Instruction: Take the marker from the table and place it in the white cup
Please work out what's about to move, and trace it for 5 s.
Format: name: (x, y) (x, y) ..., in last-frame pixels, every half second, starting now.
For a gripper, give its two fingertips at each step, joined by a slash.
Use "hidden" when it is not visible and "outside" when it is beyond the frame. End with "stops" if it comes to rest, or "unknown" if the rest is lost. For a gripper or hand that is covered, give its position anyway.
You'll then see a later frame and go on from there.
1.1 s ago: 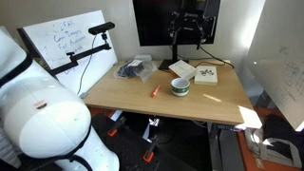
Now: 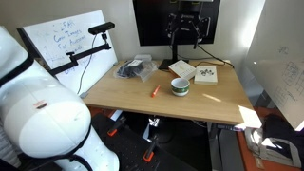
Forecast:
orange marker: (156, 91) (156, 91) (156, 91) (156, 91) (156, 91) (156, 91) (156, 91) (155, 92) (154, 92) (156, 91) (168, 77)
gripper: (194, 48)/(172, 45) (170, 59)/(156, 57) (167, 75)/(155, 73) (165, 82)/(154, 80) (162, 89)/(154, 86) (159, 87)/(155, 86) (157, 85)/(157, 85) (161, 88)/(154, 87) (157, 89)/(155, 88) (158, 88)/(156, 88) (170, 72)/(168, 72)

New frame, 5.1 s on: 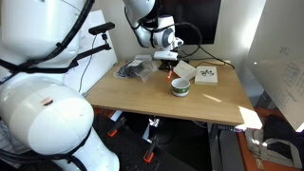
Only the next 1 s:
orange marker: (170, 76) (175, 77) (180, 79)
gripper: (172, 70)/(170, 70) (180, 66)/(178, 66) (184, 71)/(182, 71)

